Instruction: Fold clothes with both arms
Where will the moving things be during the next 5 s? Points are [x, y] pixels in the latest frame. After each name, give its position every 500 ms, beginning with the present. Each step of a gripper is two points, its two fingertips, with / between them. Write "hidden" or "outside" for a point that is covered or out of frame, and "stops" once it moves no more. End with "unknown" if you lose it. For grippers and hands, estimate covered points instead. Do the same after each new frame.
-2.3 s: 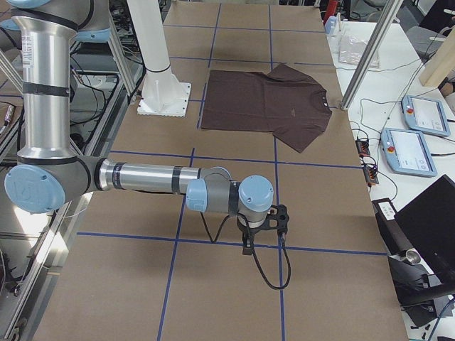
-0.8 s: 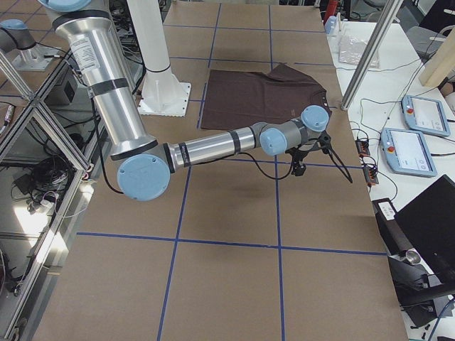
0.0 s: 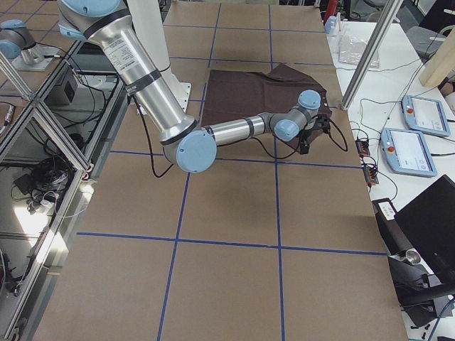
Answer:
robot's left gripper: outside outside outside outside outside outside outside outside outside [287, 7]/[285, 13] [283, 36]/[283, 42]
robot's right gripper: [298, 138]/[301, 154] [298, 138]/[303, 152] [298, 142]/[302, 155] [298, 144]/[301, 156] [299, 149]/[300, 152] [302, 140]/[302, 140] [299, 115]/[299, 116] [294, 108]/[294, 108] [293, 104]/[296, 110] [292, 98]/[295, 110] [293, 101]/[294, 114]

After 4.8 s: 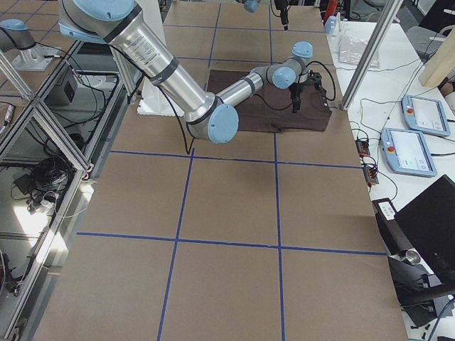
robot's left gripper: [286, 23]/[285, 29] [278, 49]/[279, 55] [278, 58]/[281, 65] [279, 59]/[281, 67] [279, 60]/[281, 67] [281, 63]/[282, 67] [283, 65]/[283, 66] [289, 59]/[289, 60] [294, 58]/[294, 59] [290, 69]/[290, 69] [286, 84]/[286, 85]
robot's right gripper: [292, 99]/[294, 112] [293, 104]/[293, 119] [292, 106]/[292, 121] stops

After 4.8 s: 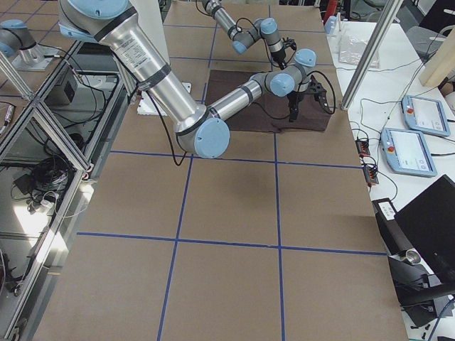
robot's left gripper: [286, 77]/[286, 78] [287, 88]/[287, 88] [284, 84]/[288, 89] [270, 68]/[271, 75] [262, 57]/[262, 65] [261, 55]/[260, 62] stops
robot's right gripper: [290, 107]/[290, 121] [289, 108]/[290, 122] [288, 107]/[289, 121] [263, 107]/[261, 121] [220, 112]/[216, 125] [202, 120]/[197, 132] [202, 119]/[197, 131] [202, 122]/[196, 133] [202, 123]/[197, 134] [202, 128]/[201, 130] [203, 126]/[203, 126]

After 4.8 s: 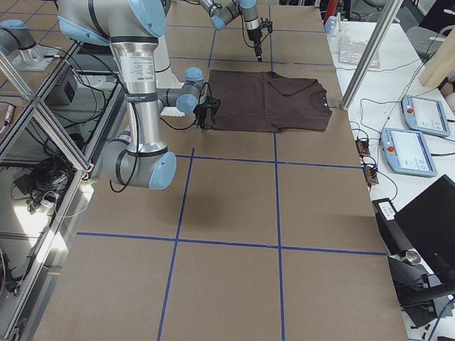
dark brown T-shirt: [264, 102] [264, 102] [264, 102] [264, 102] [264, 102] [264, 102] [264, 102] [264, 102] [264, 102] [259, 101] [254, 100]
robot's left gripper: [260, 54]/[260, 61] [254, 53]/[254, 60] [229, 58]/[231, 64] [214, 64]/[218, 70] [213, 66]/[217, 72] [213, 68]/[216, 73] [212, 69]/[214, 72] [211, 69]/[213, 72] [211, 69]/[213, 72] [211, 70]/[212, 70] [207, 64]/[207, 64]
robot's right gripper: [202, 128]/[202, 128] [203, 123]/[203, 123] [204, 121]/[204, 121] [206, 120]/[206, 121] [207, 120]/[207, 120] [207, 119]/[207, 119] [207, 119]/[207, 119] [207, 119]/[207, 119] [207, 119]/[207, 119] [208, 118]/[208, 119] [201, 116]/[201, 116]

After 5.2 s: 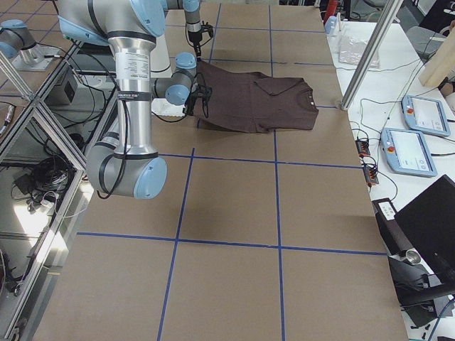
dark brown T-shirt: [252, 100] [252, 100] [252, 99] [253, 99] [258, 100] [262, 100] stops
robot's left gripper: [199, 61]/[199, 61] [184, 52]/[184, 52] [203, 48]/[203, 48] [229, 46]/[229, 46] [257, 50]/[257, 50] [272, 56]/[272, 57] [278, 60]/[278, 61] [279, 60]/[279, 61] [280, 56]/[281, 62] [279, 52]/[281, 61] [279, 51]/[281, 60]
robot's right gripper: [192, 115]/[192, 115] [176, 109]/[176, 109] [203, 103]/[203, 104] [243, 103]/[243, 103] [272, 109]/[272, 109] [290, 117]/[290, 117] [295, 117]/[295, 117] [294, 115]/[293, 119] [284, 112]/[281, 125] [255, 116]/[250, 130] [243, 119]/[239, 132]

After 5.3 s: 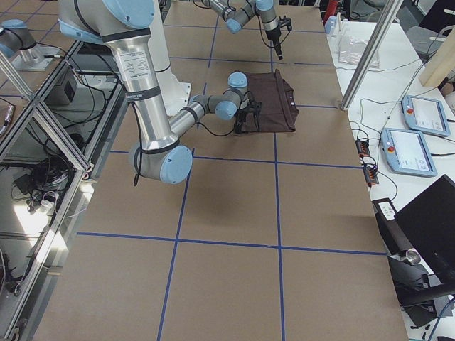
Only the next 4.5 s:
dark brown T-shirt: [264, 102] [258, 107] [252, 112] [242, 118] [220, 127] [220, 128] [220, 128] [220, 128] [222, 127] [223, 125]
robot's left gripper: [279, 50]/[280, 59] [279, 50]/[280, 58] [279, 50]/[280, 58] [278, 49]/[280, 58] [275, 51]/[278, 59] [243, 61]/[247, 68] [210, 81]/[215, 88] [212, 88]/[217, 94] [216, 91]/[218, 93] [224, 88]/[224, 89]
robot's right gripper: [244, 122]/[239, 134] [243, 129]/[242, 132] [237, 132]/[237, 132] [203, 140]/[203, 141] [175, 139]/[175, 141] [194, 121]/[191, 133] [210, 112]/[206, 128] [213, 112]/[209, 127] stops

